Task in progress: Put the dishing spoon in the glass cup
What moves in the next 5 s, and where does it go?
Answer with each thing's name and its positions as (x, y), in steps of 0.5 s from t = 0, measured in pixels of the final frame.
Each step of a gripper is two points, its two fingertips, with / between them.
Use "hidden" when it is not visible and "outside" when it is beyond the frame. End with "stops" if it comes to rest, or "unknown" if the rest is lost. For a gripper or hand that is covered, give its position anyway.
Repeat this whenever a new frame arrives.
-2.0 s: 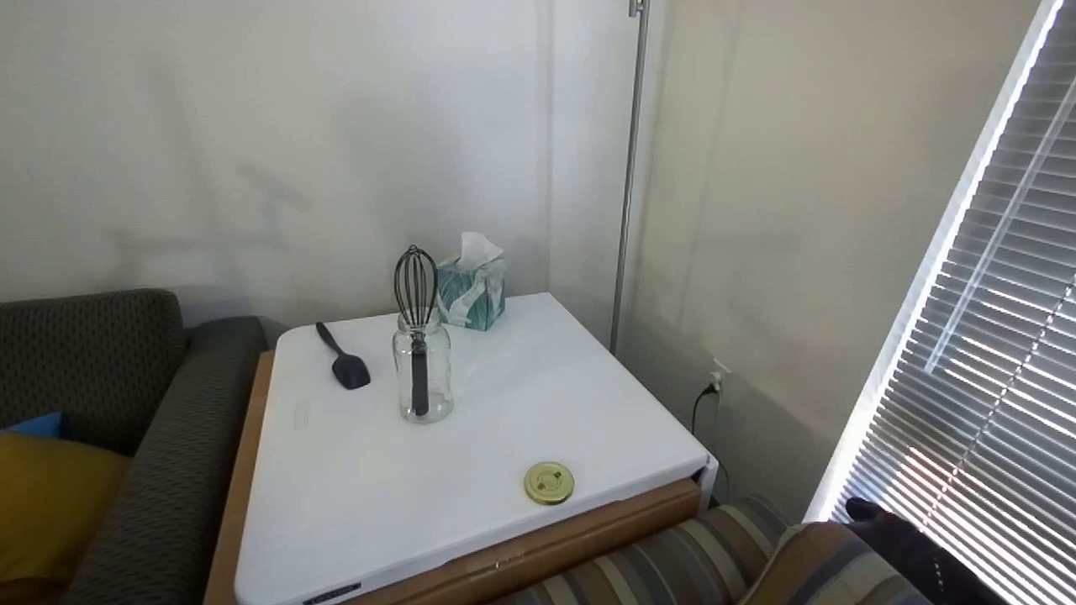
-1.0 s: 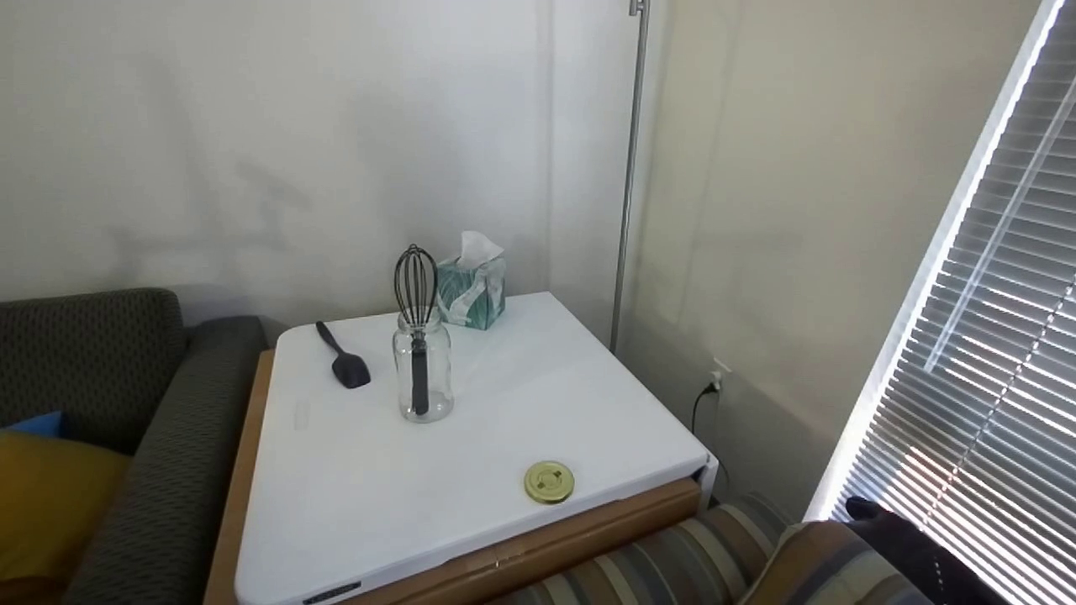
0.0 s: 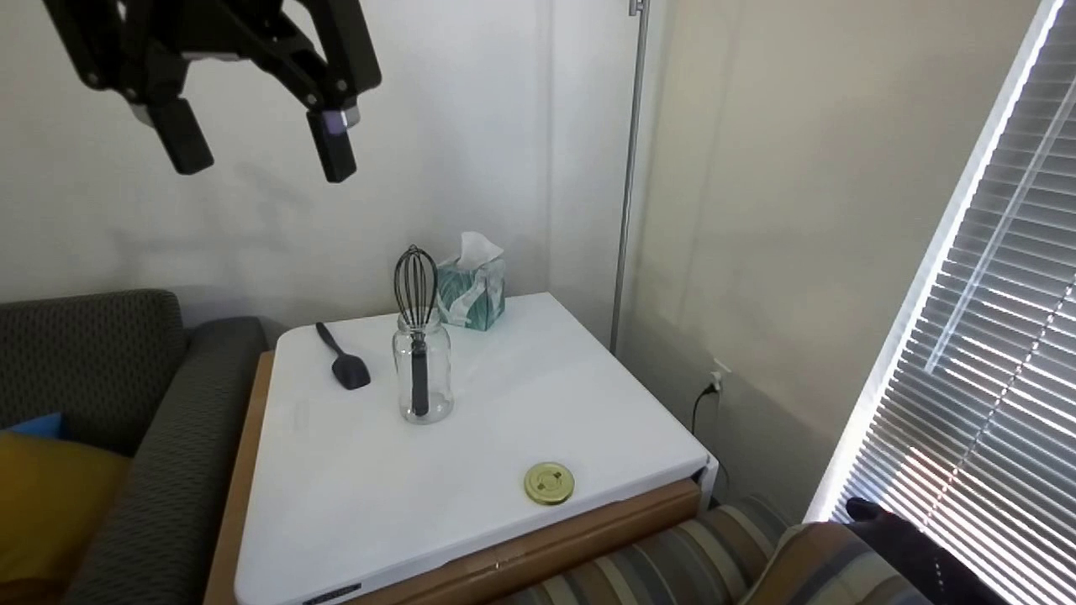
gripper: (344, 169)/(209, 165) (357, 171)/(244, 181) (349, 179)/(255, 197) (329, 200)/(245, 226) (313, 214)/(236, 242) (320, 250)/(246, 276) (329, 252)/(257, 278) (339, 272)/(272, 300) (355, 281)/(298, 307) (349, 300)/(297, 324) (356, 327)/(306, 350)

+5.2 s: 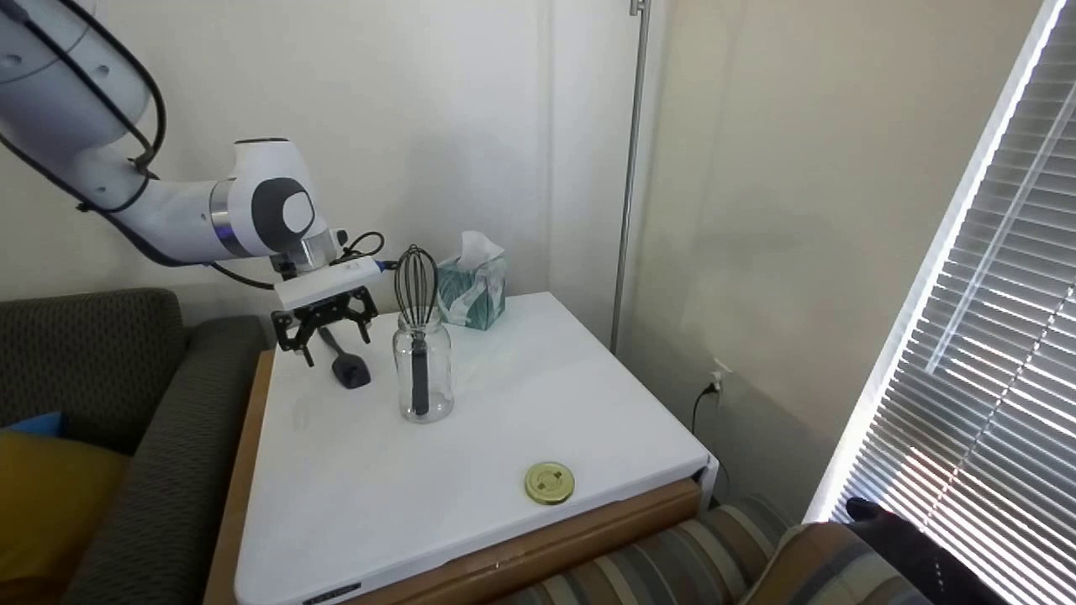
black dishing spoon: (343, 358) (343, 358) (343, 358) (343, 358) (343, 358) (348, 353) (356, 340) (369, 297) (385, 233) (400, 169) (413, 108)
gripper: (365, 339)/(315, 361) (367, 353)/(318, 370) (368, 361)/(319, 376) (367, 364)/(318, 379) (364, 365)/(334, 375) (363, 365)/(334, 376) (378, 344)/(350, 356) (387, 296)/(361, 310) (397, 225)/(374, 241) (417, 153)/(396, 172) (445, 86)/(417, 107)

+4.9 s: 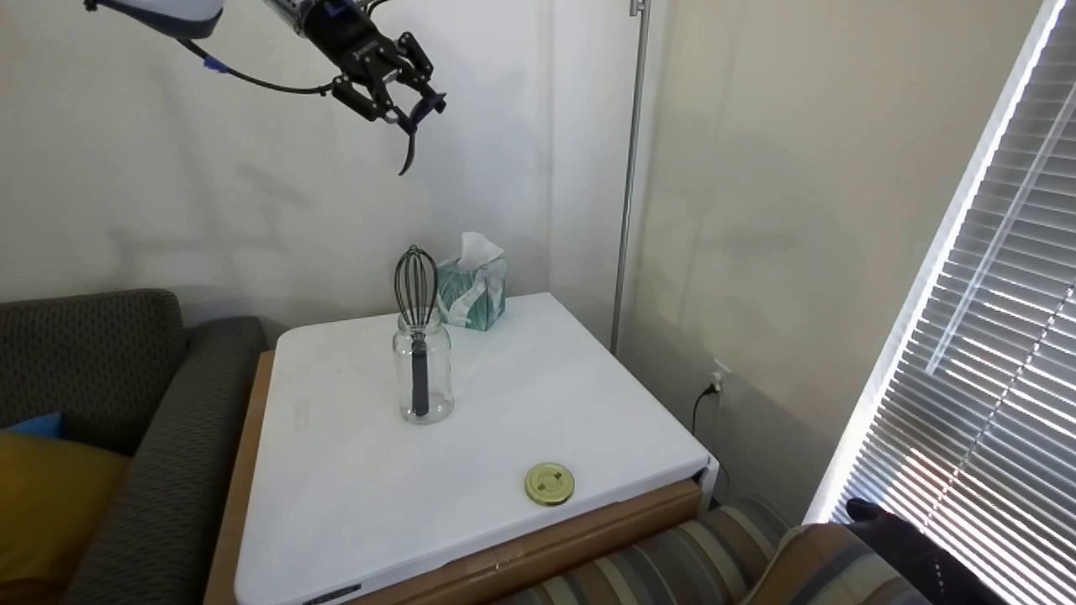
black dishing spoon: (419, 128) (393, 59) (319, 57) (355, 129) (382, 178) (395, 194) (404, 203) (409, 206) (403, 202) (392, 203) (390, 210)
gripper: (441, 109)/(416, 129) (412, 1)/(369, 22) outside (368, 61)/(300, 54) (417, 155)/(365, 154) (415, 173)/(371, 178) (430, 172)/(390, 183) (430, 176)/(391, 189) (425, 164)/(385, 177) (408, 159)/(362, 170) (405, 171)/(357, 181)

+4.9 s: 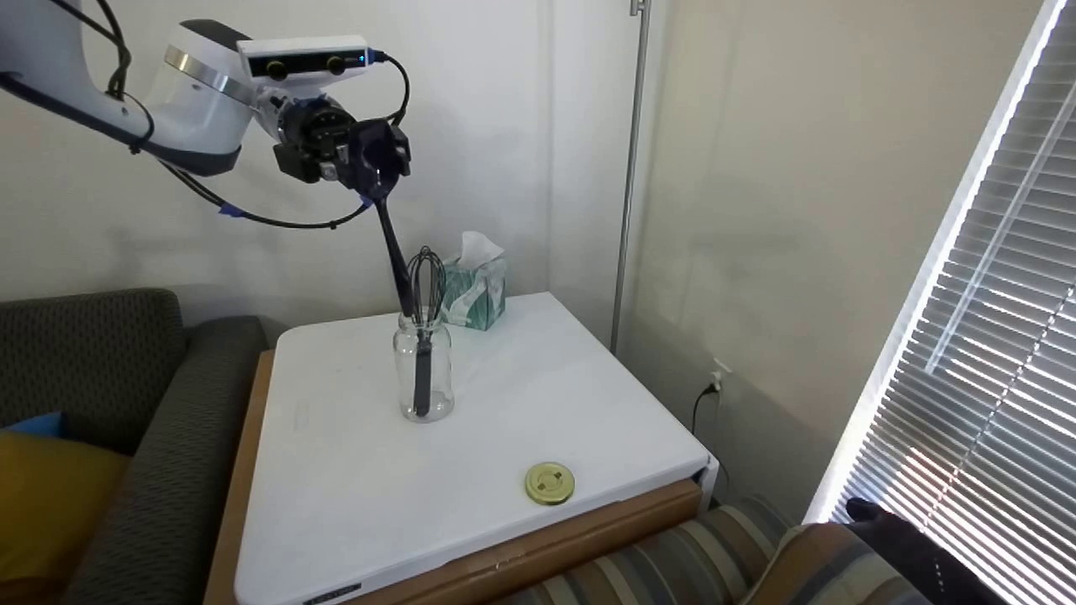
black dishing spoon: (387, 208) (398, 215) (409, 221) (416, 226) (411, 234) (402, 275) (394, 315) (387, 348) stops
clear glass jar: (422, 370) (422, 370) (422, 370) (422, 370) (420, 371) (408, 377) (395, 383) (385, 388) stops
black whisk: (425, 326) (423, 326) (420, 326) (418, 326) (415, 327) (401, 333) (388, 338) (377, 343) stops
gripper: (404, 166)/(356, 177) (412, 182)/(365, 193) (428, 191)/(389, 208) (433, 193)/(395, 210) (426, 197)/(388, 213) (414, 229)/(374, 244) (409, 271)/(369, 284) (423, 275)/(366, 293) (425, 267)/(362, 286) (404, 226)/(336, 241) (391, 204)/(317, 208)

